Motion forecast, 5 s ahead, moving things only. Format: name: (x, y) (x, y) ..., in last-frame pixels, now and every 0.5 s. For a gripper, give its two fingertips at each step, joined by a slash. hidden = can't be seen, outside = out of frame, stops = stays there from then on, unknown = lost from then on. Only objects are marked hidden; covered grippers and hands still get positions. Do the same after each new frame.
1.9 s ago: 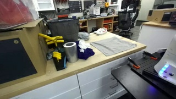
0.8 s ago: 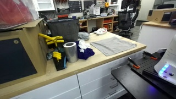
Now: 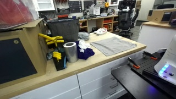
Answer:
gripper: (129, 14)/(121, 15) (126, 20)/(118, 21) (131, 24)/(122, 25) (133, 22)/(124, 24) (131, 25)/(122, 26) (132, 32)/(124, 33) (137, 37)/(129, 38) (142, 40)/(133, 42) (145, 42)/(136, 44) (143, 43)/(135, 44) (141, 45)/(136, 46)

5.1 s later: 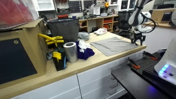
gripper: (141, 45)/(137, 46) (141, 45)/(140, 45) (138, 41)/(137, 41) (136, 37)/(135, 37) (134, 35)/(133, 36) (129, 34)/(128, 34) (123, 34)/(122, 35) (119, 36)/(118, 37) (116, 37)/(116, 38) (114, 39)/(114, 40) (118, 44)/(117, 45)

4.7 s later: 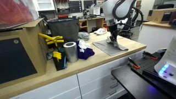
gripper: (115, 41)/(115, 42) (119, 46)/(118, 47) (117, 47)/(117, 48) (115, 49)/(115, 49) (114, 49)/(114, 51) (116, 44)/(113, 48) (116, 38)/(111, 39) (115, 32)/(109, 33) (114, 33)/(107, 33) (114, 33)/(107, 34) (114, 34)/(107, 34)

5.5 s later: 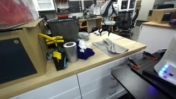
gripper: (108, 36)/(101, 36) (107, 38)/(100, 39) (104, 40)/(100, 40) (105, 39)/(102, 40) (107, 40)/(103, 41) (104, 41)/(104, 41) (101, 37)/(101, 37) (98, 39)/(98, 39) (98, 39)/(95, 40) (101, 35)/(95, 37) (105, 40)/(99, 42)

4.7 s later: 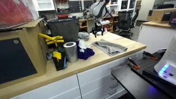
gripper: (102, 36)/(96, 37) (106, 42)/(100, 44) (109, 46)/(103, 49) (114, 48)/(108, 51) (113, 51)/(111, 52) (112, 50)/(112, 50) (111, 50)/(111, 50) (112, 51)/(111, 52) (112, 51)/(112, 51) (110, 51)/(110, 51) (111, 52)/(111, 52)

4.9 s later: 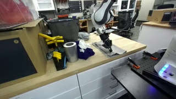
gray cloth towel: (109, 49) (109, 49) (109, 49) (109, 49) (109, 49) (109, 49) (109, 49) (108, 48) (108, 47) (108, 46) (108, 45)
gripper: (111, 52)/(111, 52) (114, 50)/(112, 51) (108, 40)/(103, 41) (104, 37)/(98, 39) (102, 38)/(97, 39) (100, 41)/(99, 41) (99, 43)/(99, 43) (99, 43)/(99, 43) (101, 41)/(101, 41) (103, 40)/(103, 40) (104, 39)/(104, 39)

